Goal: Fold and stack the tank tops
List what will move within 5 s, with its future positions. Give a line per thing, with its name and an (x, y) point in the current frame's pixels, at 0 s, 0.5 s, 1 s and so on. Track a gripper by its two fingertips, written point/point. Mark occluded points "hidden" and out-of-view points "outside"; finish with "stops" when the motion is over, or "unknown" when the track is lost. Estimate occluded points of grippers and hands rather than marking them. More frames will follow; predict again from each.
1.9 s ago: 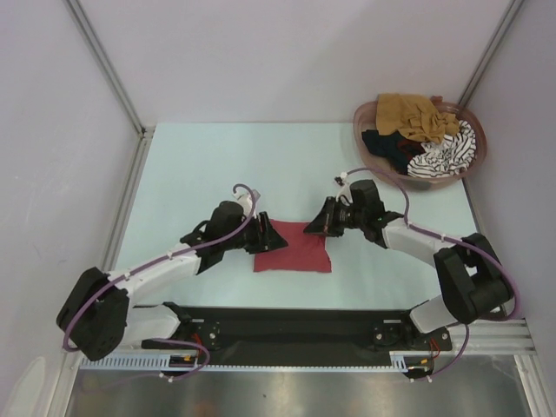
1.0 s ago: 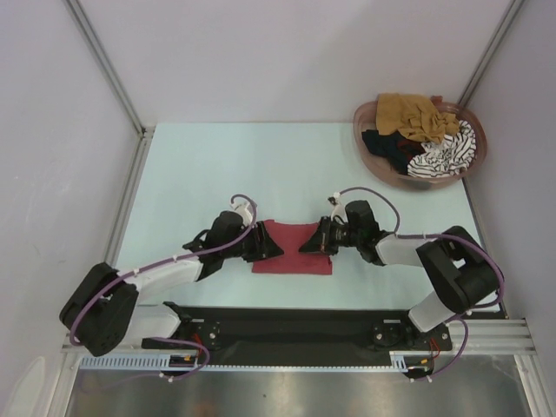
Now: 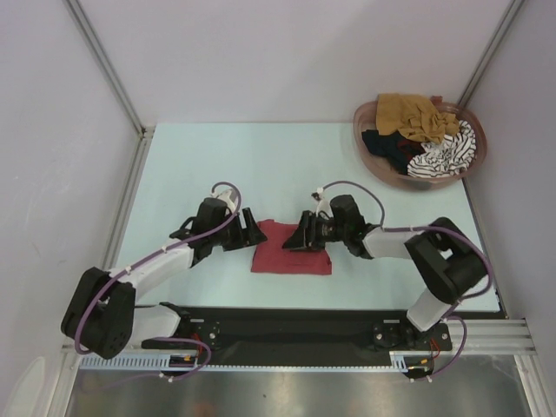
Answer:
red folded tank top: (292, 248) (292, 248) (292, 247) (283, 242) (264, 228) (254, 220) (286, 224) (359, 234) (411, 236) (424, 231) (422, 230)
robot's left gripper: (247, 242)/(265, 238) (248, 249)/(265, 245) (255, 247)/(265, 245) (259, 246)/(262, 245) (235, 231)/(236, 230) (223, 224)/(224, 223) (250, 225)/(251, 225) (337, 237)/(337, 237) (393, 238)/(396, 237) (399, 237)/(404, 236) (381, 234)/(402, 230)
robot's right gripper: (283, 246)/(290, 248) (308, 234)/(329, 237) (313, 248)/(329, 249) (311, 241)/(314, 241) (284, 222)/(287, 222) (267, 212)/(269, 212) (304, 220)/(304, 220) (380, 228)/(380, 228) (429, 232)/(429, 233) (440, 222)/(441, 223) (445, 216)/(455, 227)

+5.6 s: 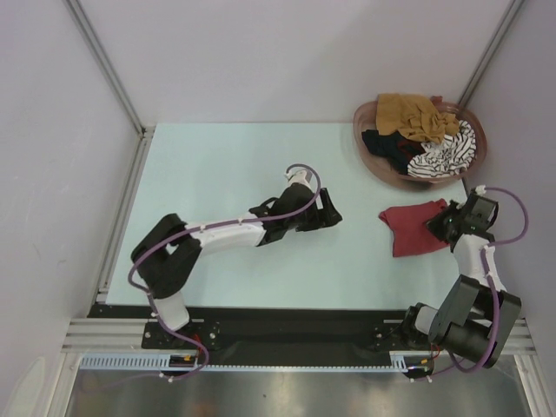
mustard tank top: (413, 117) (413, 117) (413, 117) (413, 117) (413, 117) (411, 116) (396, 105) (337, 124) (334, 161) (308, 202) (292, 218)
pink translucent basket: (420, 144) (420, 144) (420, 144) (420, 144) (420, 144) (420, 144) (420, 144) (407, 165) (386, 175) (381, 174) (381, 174)
black and white striped tank top: (446, 154) (446, 154) (446, 154) (446, 154) (446, 154) (446, 154) (446, 154) (406, 154) (361, 161) (351, 164) (350, 164)
dark navy and maroon tank top: (394, 149) (394, 149) (394, 149) (394, 149) (394, 149) (394, 149) (394, 149) (390, 181) (390, 191) (388, 186) (387, 186)
robot's left gripper: (318, 222)/(340, 218) (305, 228)/(327, 227) (274, 223)/(301, 224) (255, 223)/(283, 226) (245, 225)/(273, 230) (246, 225)/(275, 231) (244, 221)/(273, 227) (223, 218)/(254, 218) (194, 230)/(223, 223) (192, 232)/(221, 224) (193, 235)/(223, 227)
robot's right gripper: (425, 223)/(425, 223) (409, 234)/(409, 234) (424, 187)/(429, 190) (435, 140)/(451, 159) (429, 137)/(435, 155) (425, 127)/(426, 128) (405, 93)/(405, 93) (354, 38)/(354, 38) (347, 115)/(347, 115) (276, 142)/(288, 136) (350, 183)/(375, 187)

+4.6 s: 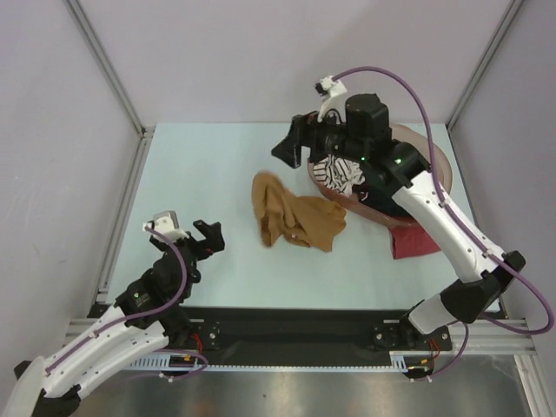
pink translucent basket: (381, 174) (381, 174) (381, 174) (377, 166) (381, 156) (400, 154) (420, 151) (429, 153) stops
black and white striped tank top: (350, 164) (350, 164) (350, 164) (348, 157) (354, 145) (375, 139) (396, 134) (410, 132) stops
dark navy and maroon tank top: (387, 186) (387, 186) (387, 186) (384, 179) (386, 169) (402, 167) (417, 164) (424, 171) stops
robot's left gripper: (189, 232)/(217, 222) (195, 234)/(225, 227) (201, 235)/(231, 230) (202, 235)/(231, 230) (202, 236)/(232, 231) (203, 234)/(233, 230) (204, 234)/(234, 230) (215, 233)/(244, 233) (227, 234)/(255, 239) (235, 239)/(263, 247) (235, 239)/(263, 246)
robot's right gripper: (275, 150)/(297, 139) (377, 194)/(404, 205) (429, 211)/(446, 230) (425, 217)/(425, 218) (416, 196)/(416, 196) (431, 204)/(431, 204) (429, 169)/(431, 196) (384, 175)/(405, 192) (314, 229)/(332, 225) (317, 235)/(336, 230) (312, 235)/(327, 232)

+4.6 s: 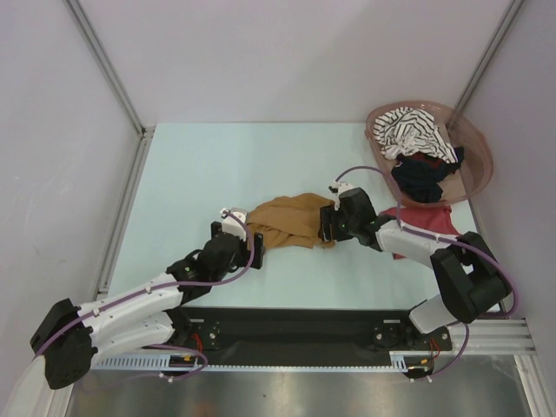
mustard tank top: (288, 222) (288, 222) (288, 222) (288, 222) (290, 219) (301, 203) (305, 199) (304, 201) (295, 217) (286, 236) (280, 263)
robot's left gripper: (235, 239)/(263, 246) (235, 239)/(263, 246) (235, 238)/(263, 245) (236, 238)/(263, 245) (237, 238)/(265, 245) (260, 242)/(285, 254) (251, 240)/(279, 245) (256, 235)/(259, 236) (221, 204)/(221, 204) (218, 198)/(218, 198) (236, 224)/(236, 224)
robot's right gripper: (320, 234)/(336, 231) (313, 235)/(327, 233) (325, 227)/(334, 228) (324, 235)/(330, 236) (328, 219)/(328, 219) (334, 146)/(334, 146) (331, 143)/(331, 143) (332, 142)/(332, 142) (342, 154)/(342, 154) (347, 169)/(347, 169) (336, 218)/(336, 218)

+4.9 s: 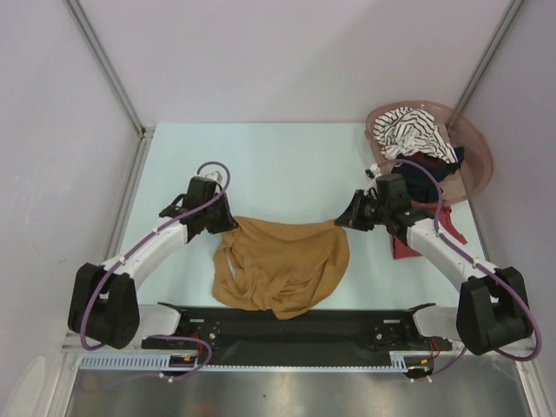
mustard tank top: (281, 263) (275, 262) (275, 262) (275, 262) (279, 260) (281, 259) (282, 252) (284, 241) (286, 229) (283, 209) (276, 180)
robot's left gripper: (236, 225)/(236, 225) (222, 212)/(241, 207) (216, 212)/(240, 206) (217, 221)/(241, 216) (241, 244)/(258, 242) (252, 253)/(263, 252) (254, 255)/(265, 254) (259, 254)/(259, 254) (239, 218)/(239, 218) (185, 183)/(185, 183) (175, 189)/(175, 189)
robot's right gripper: (337, 222)/(337, 222) (333, 197)/(342, 201) (334, 219)/(343, 223) (334, 223)/(335, 223) (354, 217)/(354, 217) (353, 222)/(353, 222) (353, 221)/(353, 221) (352, 221)/(352, 221) (354, 205)/(354, 205) (383, 169)/(383, 169) (395, 165)/(395, 165)

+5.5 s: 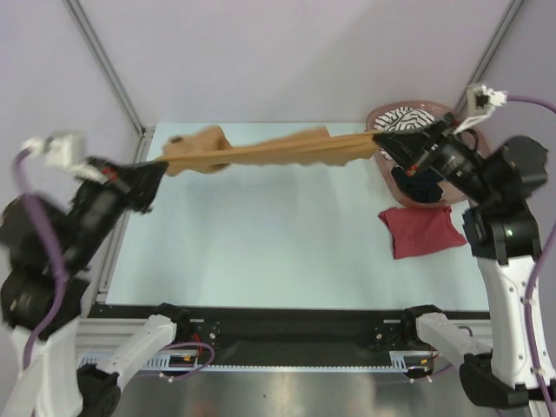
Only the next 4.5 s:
mustard tank top: (269, 149) (267, 197) (263, 219) (257, 202) (270, 253) (283, 258) (287, 224) (288, 207) stops
robot's left gripper: (166, 158)/(166, 158) (170, 180)/(170, 180) (178, 173)/(178, 173) (174, 178)/(174, 178) (174, 193)/(174, 193) (232, 209)/(232, 209) (244, 175)/(244, 175) (230, 150)/(253, 141) (211, 190)/(237, 181) (194, 218)/(219, 207)
robot's right gripper: (376, 133)/(376, 133) (369, 162)/(369, 162) (364, 146)/(364, 146) (367, 153)/(367, 153) (380, 179)/(380, 179) (343, 194)/(343, 194) (337, 152)/(337, 152) (334, 124)/(347, 135) (343, 168)/(353, 172) (354, 231)/(363, 234)

